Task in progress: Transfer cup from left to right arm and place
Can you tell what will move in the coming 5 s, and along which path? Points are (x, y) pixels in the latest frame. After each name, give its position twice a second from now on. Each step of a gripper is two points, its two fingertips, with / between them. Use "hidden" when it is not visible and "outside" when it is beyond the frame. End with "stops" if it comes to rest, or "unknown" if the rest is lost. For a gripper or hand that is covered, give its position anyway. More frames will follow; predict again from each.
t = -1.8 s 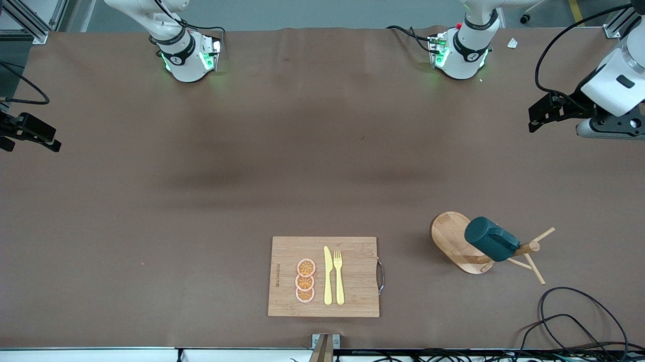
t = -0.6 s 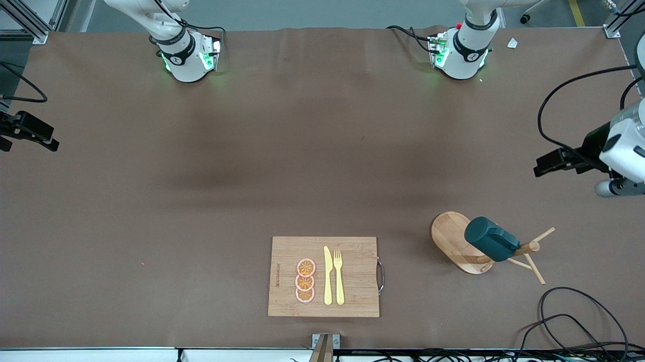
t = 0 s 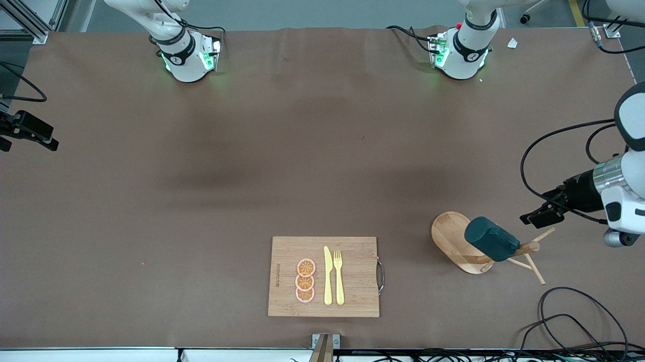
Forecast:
dark teal cup: (492, 239) (492, 239) (492, 239) (492, 239) (492, 239) (490, 240) (487, 240) (446, 233) (405, 226) (372, 214) (345, 199)
robot's left gripper: (524, 220)/(544, 199) (510, 241)/(526, 216) (500, 248)/(512, 221) (491, 253)/(501, 225) (487, 253)/(497, 226) (485, 252)/(493, 228) (483, 252)/(490, 227) (444, 239)/(456, 215) (391, 224)/(412, 205) (349, 216)/(371, 201) (321, 199)/(342, 184)

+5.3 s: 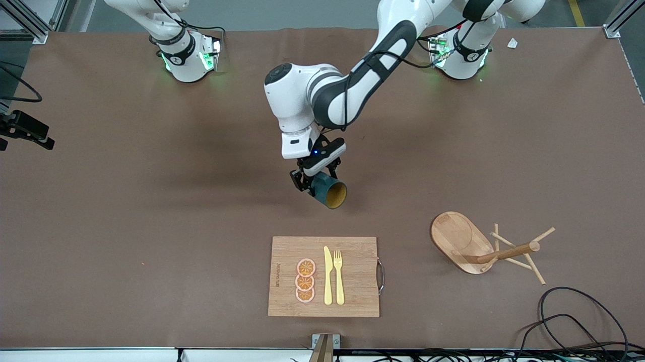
robot's left gripper: (313, 194)/(333, 179) (306, 187)/(327, 175) (309, 191)/(331, 181) (310, 194)/(331, 186) (302, 189)/(327, 181) (293, 167)/(317, 158) (288, 153)/(312, 140) (310, 162)/(336, 144) (354, 180)/(384, 160) (422, 194)/(456, 175) (468, 183)/(506, 168)
robot's right gripper: (7, 146)/(51, 146) (4, 147)/(48, 146) (4, 148)/(47, 147) (3, 148)/(46, 148) (2, 148)/(46, 147) (3, 149)/(46, 147) (5, 149)/(48, 147) (14, 148)/(57, 144) (79, 146)/(118, 149) (172, 165)/(203, 175) (254, 171)/(281, 183)

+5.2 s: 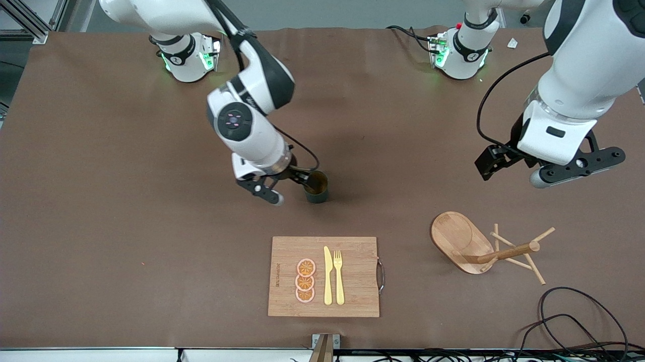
dark teal cup: (316, 187) (316, 187) (316, 187) (309, 190) (256, 211) (189, 228) (139, 232) (141, 225) stops
robot's left gripper: (485, 176)/(526, 165) (518, 148)/(564, 142) (548, 121)/(592, 121) (545, 112)/(589, 112) (539, 112)/(583, 113) (542, 113)/(587, 113) stops
robot's right gripper: (285, 173)/(310, 186) (310, 182)/(333, 194) (318, 189)/(334, 197) (323, 195)/(325, 196) (284, 212)/(286, 212) (196, 227)/(198, 227) (129, 232)/(131, 232) (147, 223)/(148, 222) (138, 225)/(152, 224) (89, 220)/(122, 215) (51, 182)/(89, 178)

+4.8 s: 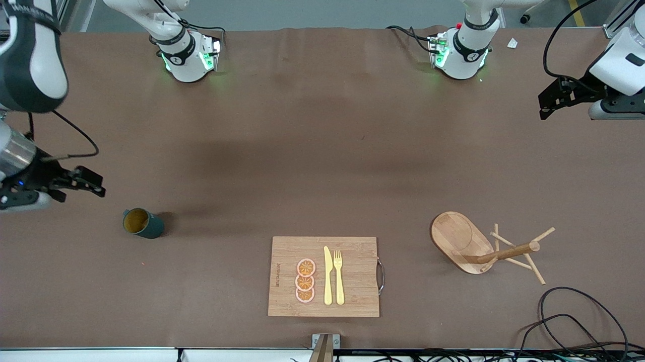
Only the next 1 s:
robot's right gripper: (67, 200)/(104, 195) (40, 166)/(80, 162) (33, 143)/(74, 140)

